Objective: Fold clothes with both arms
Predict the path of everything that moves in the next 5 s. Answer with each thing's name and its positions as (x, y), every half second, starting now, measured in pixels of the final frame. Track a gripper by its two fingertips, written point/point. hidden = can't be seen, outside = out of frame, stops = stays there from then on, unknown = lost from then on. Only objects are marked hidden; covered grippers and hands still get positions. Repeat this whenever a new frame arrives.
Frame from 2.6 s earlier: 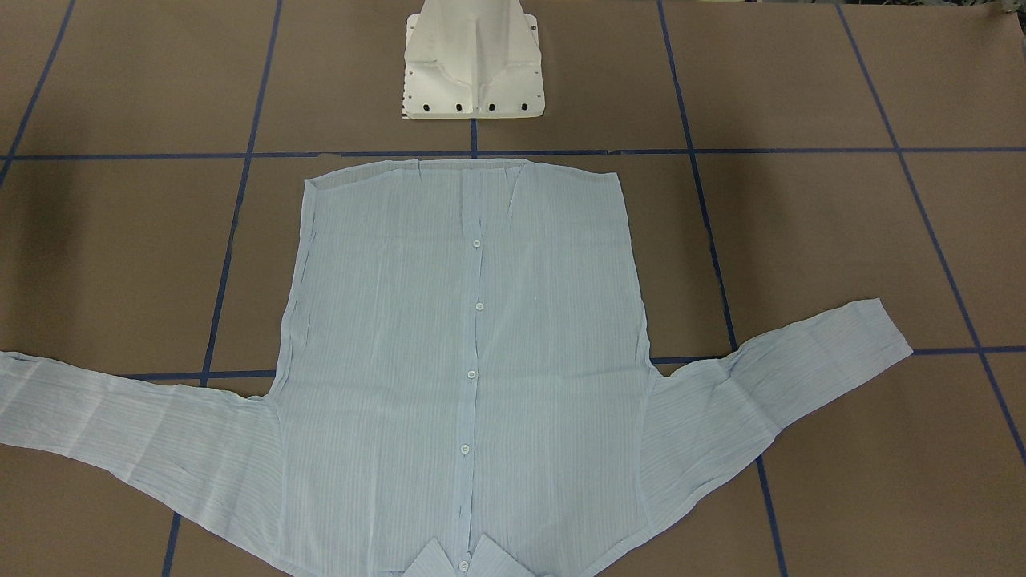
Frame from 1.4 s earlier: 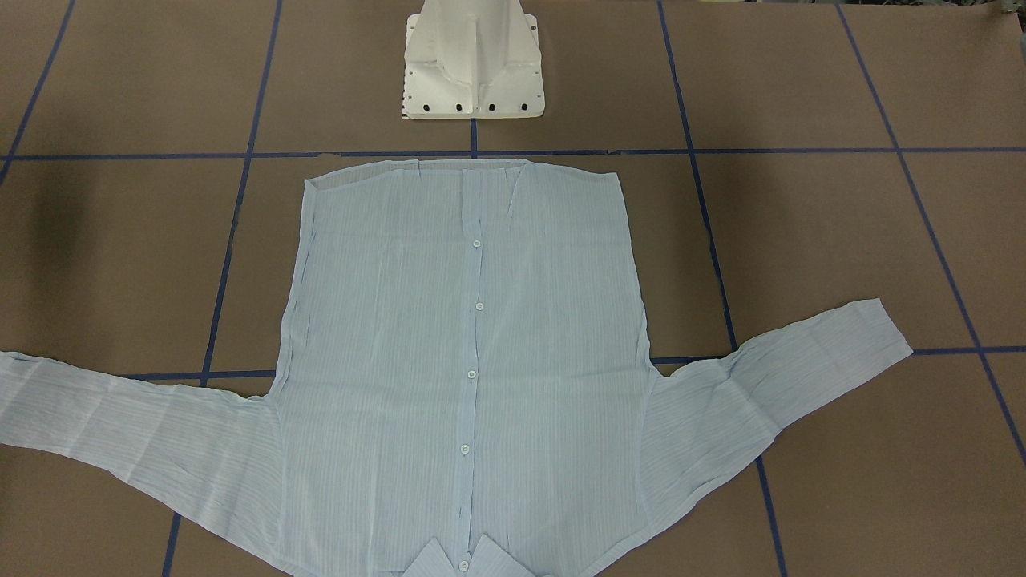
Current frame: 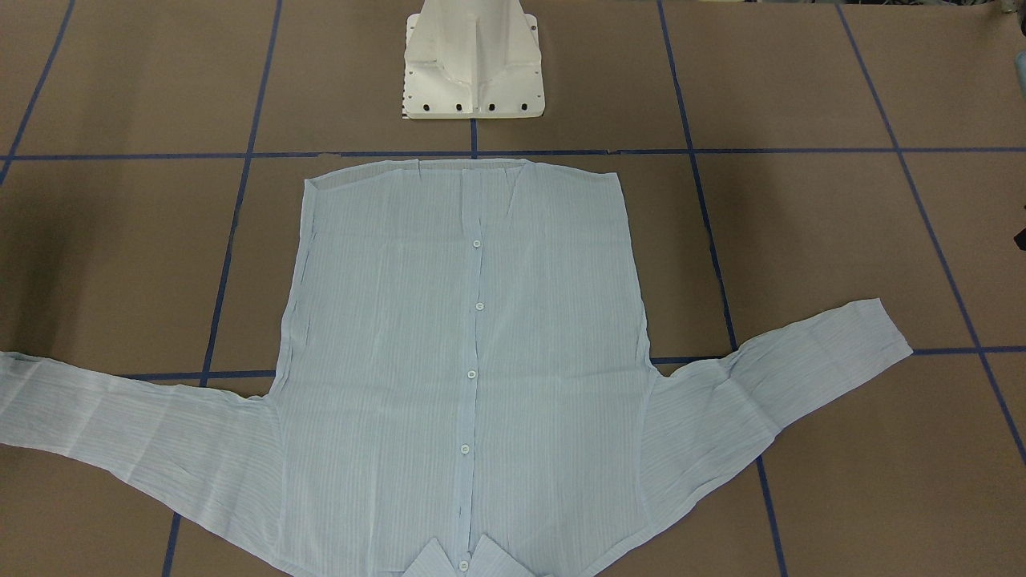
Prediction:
light blue button-up shirt: (455, 393) (455, 393) (455, 393) (455, 393) (455, 393) (456, 393) (457, 393) (467, 392) (482, 390) (493, 388) (501, 387)
robot's left gripper: outside/(1021, 246) outside/(1021, 246) outside/(1021, 246) outside/(1021, 246) outside/(1021, 246) outside/(1021, 246) outside/(1021, 245) outside/(1008, 236) outside/(1002, 231) outside/(1003, 230) outside/(1001, 221)
robot's right gripper: outside outside outside outside outside outside outside (76, 387)/(76, 387) (246, 390)/(246, 390) (415, 408)/(415, 408) (524, 401)/(524, 401)

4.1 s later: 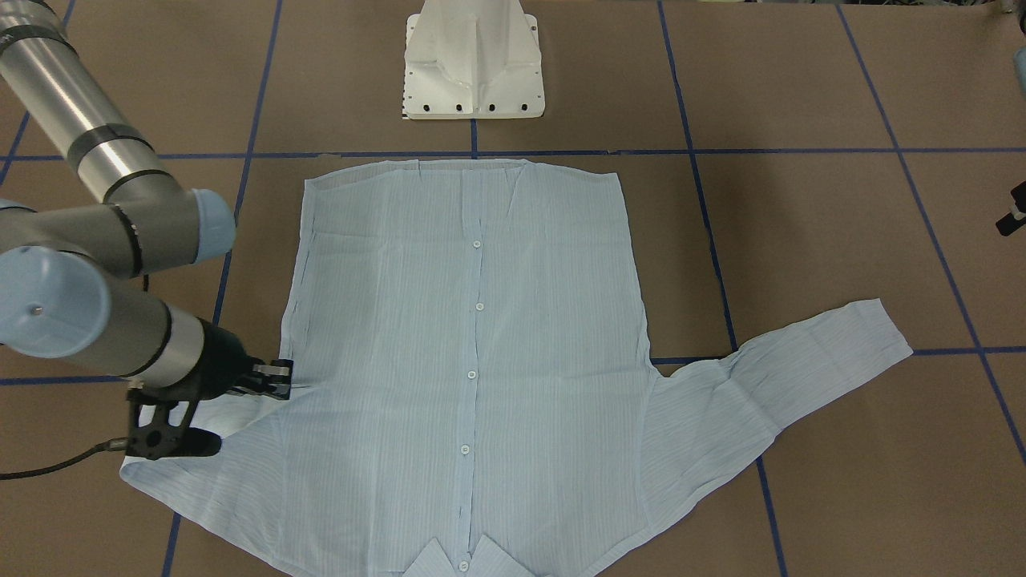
robot's left gripper: outside/(1002, 231) outside/(1003, 229) outside/(1001, 220) outside/(1000, 219) outside/(999, 220) outside/(990, 229) outside/(972, 282) (952, 325)/(904, 322) (902, 300)/(864, 299) (885, 294)/(855, 294) (881, 295)/(857, 295)
robot's right gripper: (288, 393)/(288, 393) (447, 409)/(447, 409) (539, 398)/(539, 398) (573, 395)/(573, 395) (576, 396)/(575, 396) (604, 390)/(578, 388) (586, 382)/(550, 379) (495, 362)/(463, 360) (458, 359)/(427, 356) stops

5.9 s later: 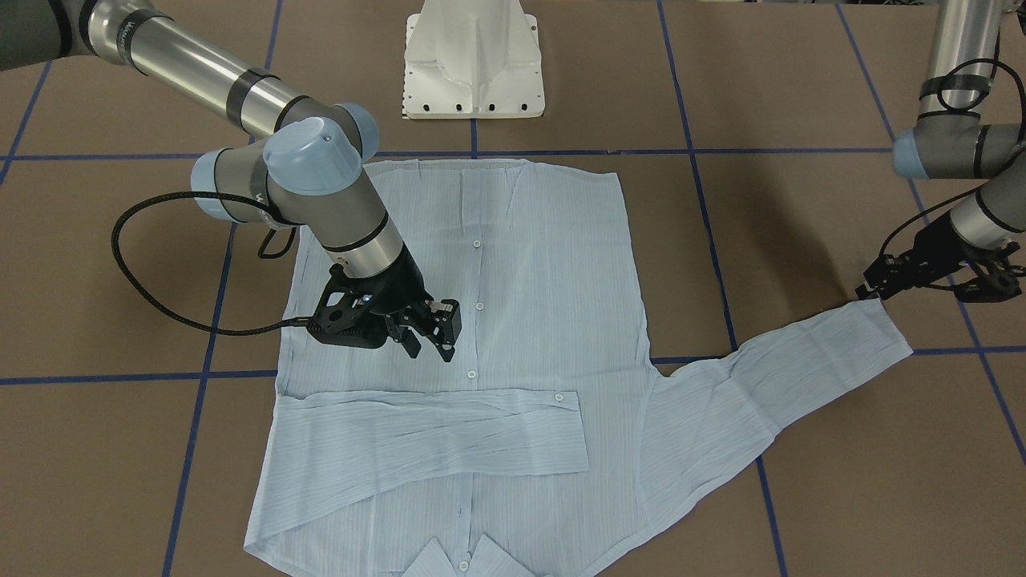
light blue button-up shirt: (505, 385) (505, 385) (505, 385) (505, 385) (505, 385) (502, 385) (495, 386) (487, 386) (480, 384) (473, 382) (466, 380)
robot's left gripper: (879, 296)/(858, 296) (882, 302)/(861, 302) (884, 301)/(863, 301) (883, 300)/(864, 300) (882, 300)/(865, 300) (873, 300)/(870, 300) (855, 301)/(855, 301) (753, 346)/(753, 346) (555, 365)/(555, 365) (408, 374)/(407, 374) (376, 360)/(374, 361)
robot's right gripper: (450, 359)/(418, 356) (450, 358)/(419, 355) (449, 358)/(417, 355) (448, 358)/(417, 355) (446, 358)/(415, 355) (444, 359)/(413, 355) (441, 353)/(411, 350) (372, 352)/(343, 349) (263, 356)/(234, 352) (220, 344)/(191, 340) (218, 345)/(188, 340)

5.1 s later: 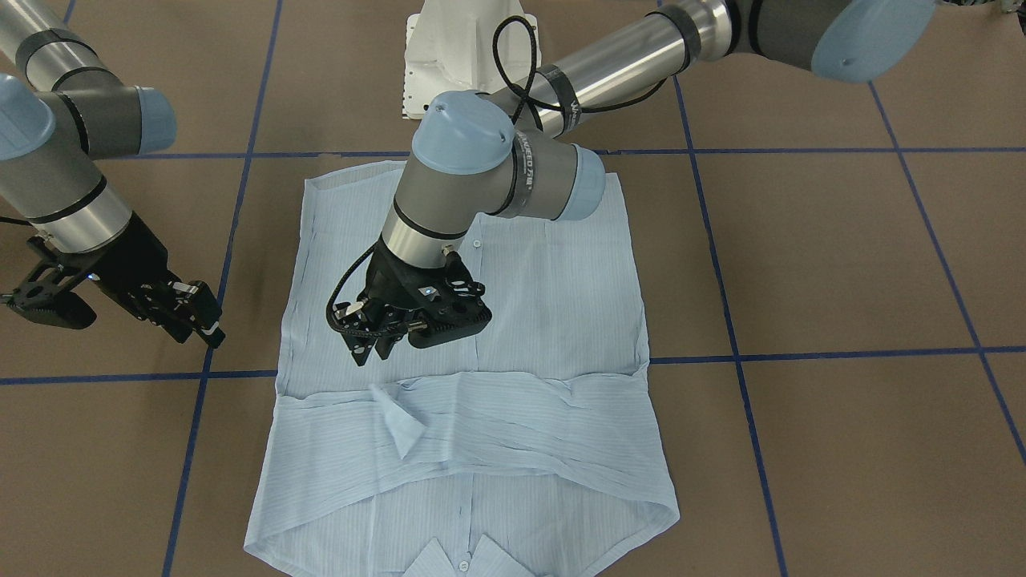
robot's left gripper: (372, 358)/(368, 359) (378, 325)/(318, 334) (463, 272)/(419, 272) (509, 263)/(468, 262) (518, 264)/(472, 262) (522, 265)/(477, 264) (526, 265)/(481, 265) (528, 265)/(483, 265) (546, 242)/(504, 243) (593, 188)/(556, 195) (617, 177)/(583, 187)
robot's right gripper: (219, 344)/(188, 340) (242, 331)/(207, 326) (328, 260)/(296, 252) (334, 206)/(305, 193) (323, 192)/(295, 179) (323, 193)/(296, 181) (323, 191)/(300, 181) (314, 189)/(308, 187) (307, 183)/(307, 183) (293, 174)/(293, 174) (289, 172)/(289, 172)

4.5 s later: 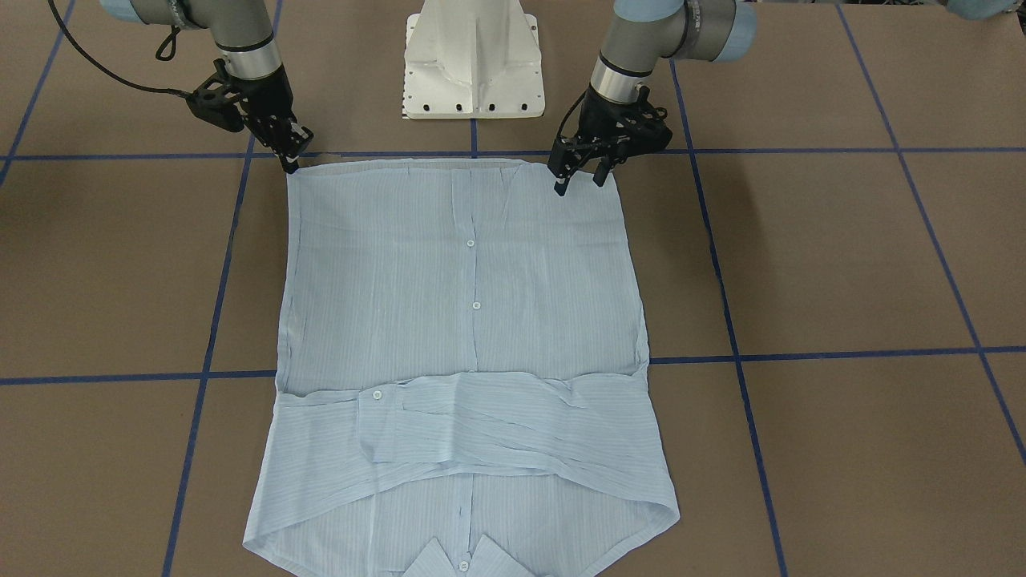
light blue button-up shirt: (463, 378) (463, 378) (462, 377) (460, 372) (455, 353) (452, 343) (451, 351) (451, 360) (451, 373) (454, 397) (455, 407)
robot's left gripper: (596, 186)/(559, 194) (617, 177)/(583, 187) (616, 173)/(586, 183) (598, 177)/(598, 177) (598, 143)/(598, 143) (577, 97)/(577, 97) (580, 110)/(580, 110) (612, 155)/(612, 155) (633, 202)/(633, 202) (644, 307)/(644, 307) (651, 374)/(651, 374)
robot's right gripper: (293, 174)/(293, 174) (289, 172)/(289, 172) (289, 172)/(289, 172) (289, 172)/(289, 172) (284, 158)/(284, 158) (281, 121)/(281, 121) (280, 134)/(280, 134) (247, 162)/(247, 162) (237, 228)/(237, 228) (247, 319)/(247, 319) (245, 386)/(245, 386)

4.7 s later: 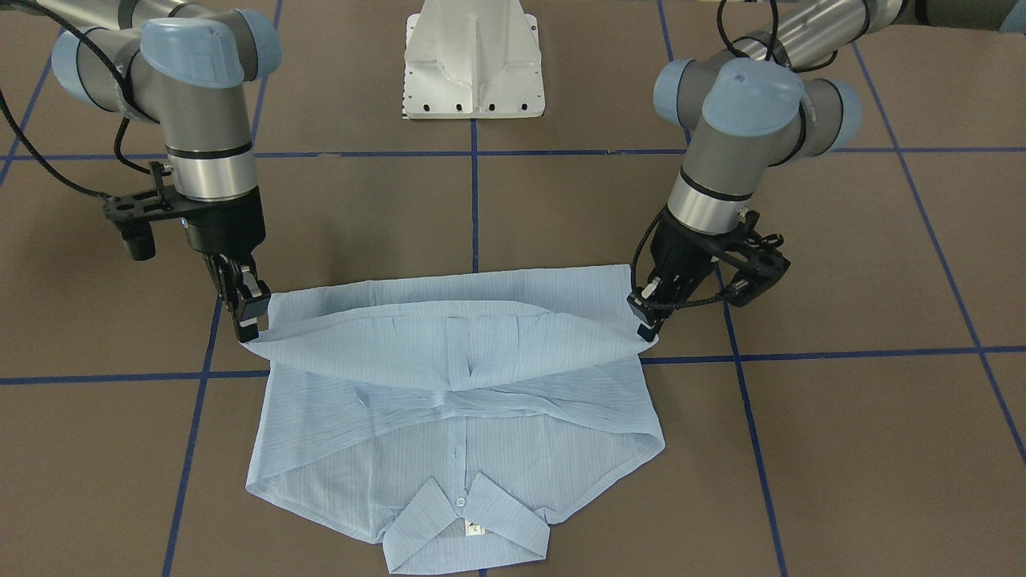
robot's left gripper: (646, 337)/(646, 337) (650, 390)/(650, 390) (653, 418)/(653, 418) (658, 430)/(658, 430) (664, 427)/(655, 434) (664, 426)/(652, 435) (662, 423)/(650, 432) (664, 421)/(652, 431) stops
robot's right gripper: (248, 340)/(248, 340) (242, 409)/(242, 409) (249, 447)/(249, 447) (252, 467)/(252, 467) (251, 470)/(250, 470) (269, 470)/(259, 454) (282, 380)/(270, 365) (277, 333)/(262, 318) (278, 319)/(254, 297) (284, 314)/(260, 293) (284, 316)/(264, 298)

